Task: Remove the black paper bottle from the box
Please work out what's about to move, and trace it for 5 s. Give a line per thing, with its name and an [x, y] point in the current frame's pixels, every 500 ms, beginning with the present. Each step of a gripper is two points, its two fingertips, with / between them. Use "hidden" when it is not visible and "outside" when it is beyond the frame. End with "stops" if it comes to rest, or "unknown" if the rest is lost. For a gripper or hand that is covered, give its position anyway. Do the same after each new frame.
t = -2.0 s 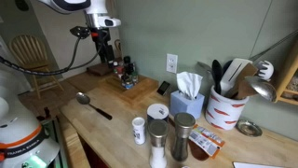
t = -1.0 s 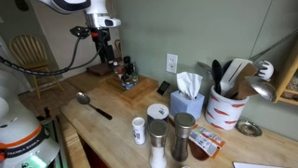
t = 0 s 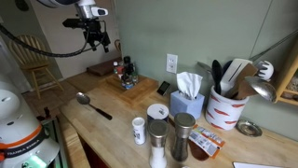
gripper: [107, 52]/[96, 51] [109, 46]/[97, 46] [118, 48]/[107, 47] [119, 48]/[108, 47] [125, 53]/[115, 52] [130, 57]/[121, 56] [130, 59]/[120, 58] [129, 59]/[120, 58] [130, 60]/[122, 58] [130, 61]/[124, 60] [130, 58]/[124, 57]

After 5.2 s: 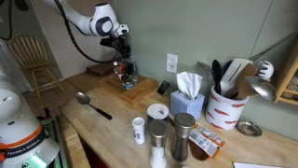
black-capped pepper bottle: [127, 63] [125, 55] [128, 48] [131, 44] [135, 52] [137, 67] [139, 79] [141, 83] [143, 88] [147, 90] [150, 92]
gripper: [129, 56]/[123, 55] [128, 48]/[122, 46] [130, 40]/[125, 38] [132, 32]/[127, 30] [139, 39]/[135, 35] [139, 59]/[138, 54] [140, 71]/[143, 65] [140, 73]/[143, 66] [142, 81]/[145, 75] [146, 81]/[150, 75] [149, 84]/[153, 78]

